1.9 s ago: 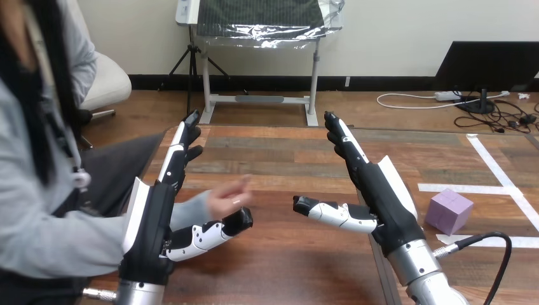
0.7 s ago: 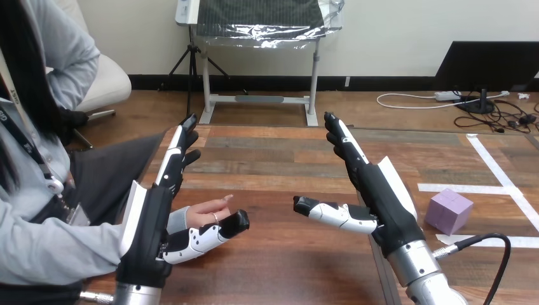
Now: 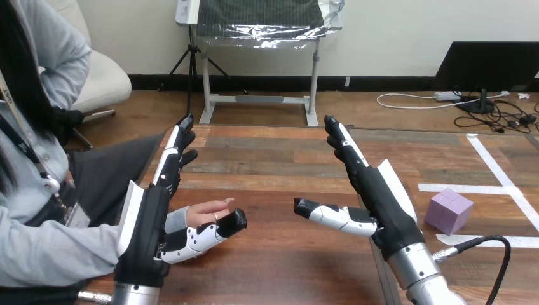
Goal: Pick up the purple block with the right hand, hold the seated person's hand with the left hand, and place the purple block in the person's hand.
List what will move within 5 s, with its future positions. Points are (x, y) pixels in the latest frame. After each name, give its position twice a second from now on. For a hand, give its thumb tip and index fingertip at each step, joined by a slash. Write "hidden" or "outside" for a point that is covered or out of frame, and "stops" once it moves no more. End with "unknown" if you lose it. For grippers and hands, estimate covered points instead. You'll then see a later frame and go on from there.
right robot hand: (296, 206)/(328, 117) (297, 206)/(329, 119) (303, 196)/(335, 113) (320, 171)/(359, 84) (335, 145)/(378, 52) (361, 128)/(410, 40) (386, 123)/(436, 46) (403, 131)/(451, 67) (414, 144)/(463, 85) (417, 161)/(466, 106) (421, 172)/(469, 120)

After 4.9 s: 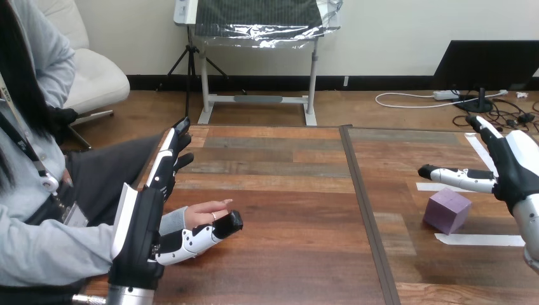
left robot hand: (239, 219)/(188, 119) (238, 222)/(188, 122) (237, 221)/(187, 120) (236, 222)/(187, 120) (233, 224)/(185, 119) (231, 225)/(182, 119) (228, 228)/(179, 118) (229, 231)/(180, 119) stops
right robot hand: (420, 171)/(469, 118) (423, 177)/(469, 127) (424, 185)/(467, 138) (421, 201)/(465, 153) (417, 208)/(461, 163) (413, 215)/(458, 172) (414, 220)/(459, 177) (424, 227)/(458, 186) (426, 228)/(455, 197) (427, 225)/(457, 199) (429, 223)/(459, 198)

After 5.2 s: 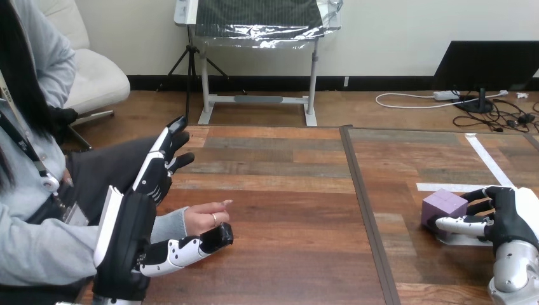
purple block: (444, 211) (444, 210) (442, 208) (435, 202) (418, 195) (396, 185) (386, 169) (376, 152) (367, 139) (363, 141) (359, 143)
left robot hand: (229, 233)/(185, 118) (232, 233)/(189, 120) (233, 231)/(189, 121) (233, 230)/(188, 124) (235, 229)/(190, 127) (238, 230)/(192, 130) (233, 233)/(190, 135) (229, 235)/(188, 140) (224, 238)/(186, 146) (213, 242)/(183, 154) (202, 246)/(181, 161)
right robot hand: (430, 222)/(460, 198) (429, 221)/(460, 197) (426, 218)/(457, 195) (420, 210)/(450, 191) (404, 202)/(435, 185) (385, 192)/(417, 176) (376, 176)/(406, 160) (367, 161)/(396, 143) (359, 150)/(387, 130) (356, 151)/(383, 132) (353, 153)/(379, 135)
human hand: (232, 201)/(229, 216) (232, 202)/(229, 216) (232, 202)/(229, 217) (232, 203)/(228, 217) (233, 204)/(229, 218) (234, 205)/(229, 218) (235, 205)/(230, 219) (236, 206)/(231, 219) (237, 207)/(232, 220) (240, 208)/(233, 221) (242, 210)/(235, 222)

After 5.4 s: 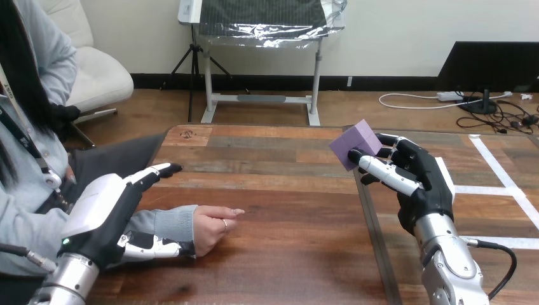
purple block: (355, 145) (356, 138) (357, 131) (355, 131) (356, 132) (357, 130) (354, 131) (352, 137) (344, 145) (337, 152) (323, 166)
left robot hand: (194, 249)/(179, 168) (182, 260)/(178, 185) (173, 270)/(176, 203) (169, 265)/(173, 205) (167, 258)/(170, 206) (166, 256)/(166, 209) (164, 254)/(161, 213) (163, 254)/(158, 214) (164, 254)/(158, 216) (167, 256)/(160, 217) (172, 260)/(166, 219)
right robot hand: (350, 155)/(376, 136) (351, 148)/(377, 129) (352, 141)/(379, 123) (351, 141)/(378, 122) (353, 142)/(379, 124) (354, 141)/(379, 122) (352, 141)/(377, 122) (349, 148)/(374, 128) (341, 156)/(367, 135) (333, 163)/(359, 141) (320, 177)/(345, 153)
human hand: (244, 211)/(236, 223) (245, 212)/(236, 224) (246, 214)/(237, 225) (246, 215)/(237, 226) (247, 217)/(237, 227) (247, 217)/(238, 227) (246, 217)/(238, 227) (244, 214)/(236, 226) (243, 214)/(239, 224) (243, 212)/(254, 236) (245, 207)/(267, 247)

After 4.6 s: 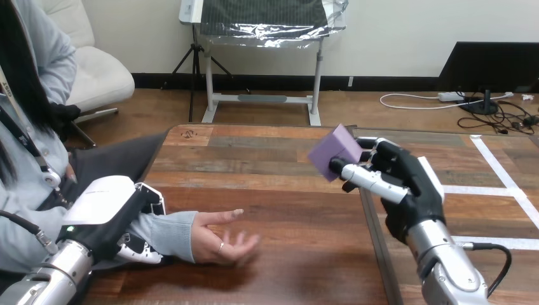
purple block: (335, 153) (320, 169) (306, 185) (287, 193) (275, 208) (268, 221) (267, 224) (267, 225) (266, 226) (268, 224) (270, 221)
left robot hand: (168, 257)/(161, 217) (173, 261)/(167, 219) (179, 265)/(173, 221) (187, 262)/(179, 215) (191, 259)/(184, 211) (193, 261)/(187, 213) (195, 261)/(189, 214) (196, 262)/(190, 214) (198, 262)/(191, 214) (201, 260)/(198, 210) (204, 258)/(206, 205)
right robot hand: (332, 164)/(357, 142) (317, 181)/(342, 156) (303, 197)/(326, 171) (285, 206)/(307, 176) (273, 222)/(292, 189) (266, 236)/(285, 202) (264, 241)/(282, 205) (263, 243)/(282, 205) (263, 244)/(281, 205) (264, 242)/(282, 203) (266, 240)/(283, 201)
human hand: (243, 211)/(258, 238) (246, 206)/(270, 249) (248, 200)/(282, 259) (250, 190)/(291, 249) (254, 179)/(296, 241) (262, 190)/(287, 251) (264, 193)/(283, 255) (264, 193)/(282, 256) (265, 192)/(281, 257) (267, 192)/(283, 255) (270, 191)/(284, 253)

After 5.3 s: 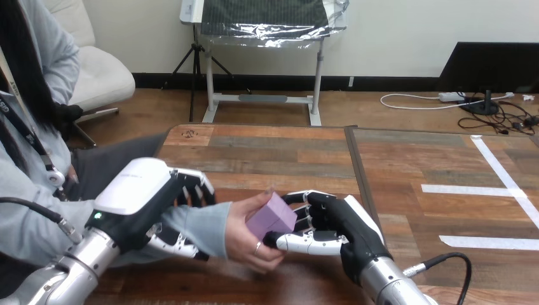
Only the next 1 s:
purple block: (271, 219) (275, 204) (270, 195)
left robot hand: (206, 256)/(211, 201) (218, 244)/(221, 163) (228, 246)/(220, 145)
right robot hand: (267, 238)/(284, 199) (277, 220)/(300, 175) (289, 197)/(323, 150)
human hand: (272, 190)/(286, 251) (277, 174)/(289, 233) (270, 165)/(286, 219)

